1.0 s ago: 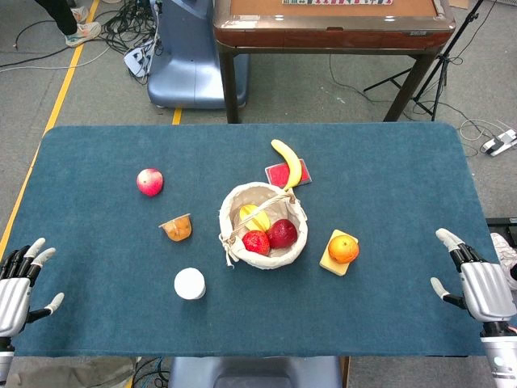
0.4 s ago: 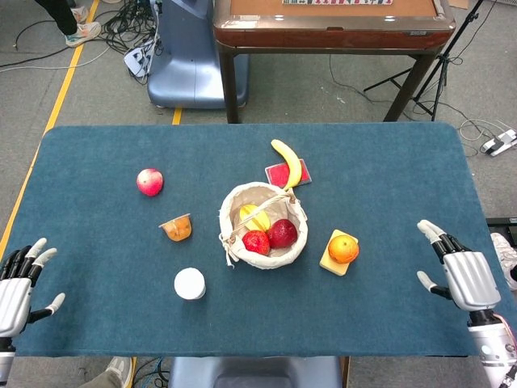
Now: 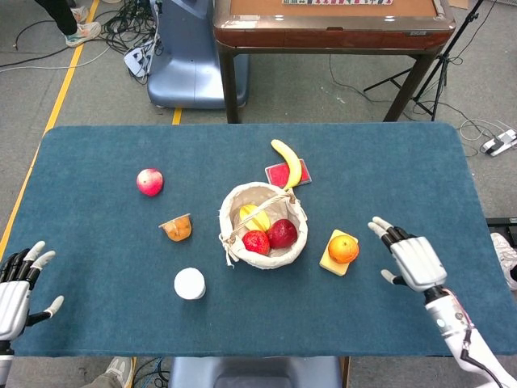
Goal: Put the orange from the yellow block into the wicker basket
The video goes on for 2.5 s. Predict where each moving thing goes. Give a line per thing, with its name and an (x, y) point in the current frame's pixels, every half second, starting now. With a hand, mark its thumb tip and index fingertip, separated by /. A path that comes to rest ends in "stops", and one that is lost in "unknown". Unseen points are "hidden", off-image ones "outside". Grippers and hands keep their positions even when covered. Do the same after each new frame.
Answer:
orange: (343, 249) (343, 249) (340, 244) (318, 234) (285, 219) (268, 205)
right robot hand: (383, 272)/(370, 225) (353, 269)/(336, 226) (348, 260)/(333, 227) (328, 251)/(312, 213) (324, 247)/(305, 206) (338, 246)/(320, 205)

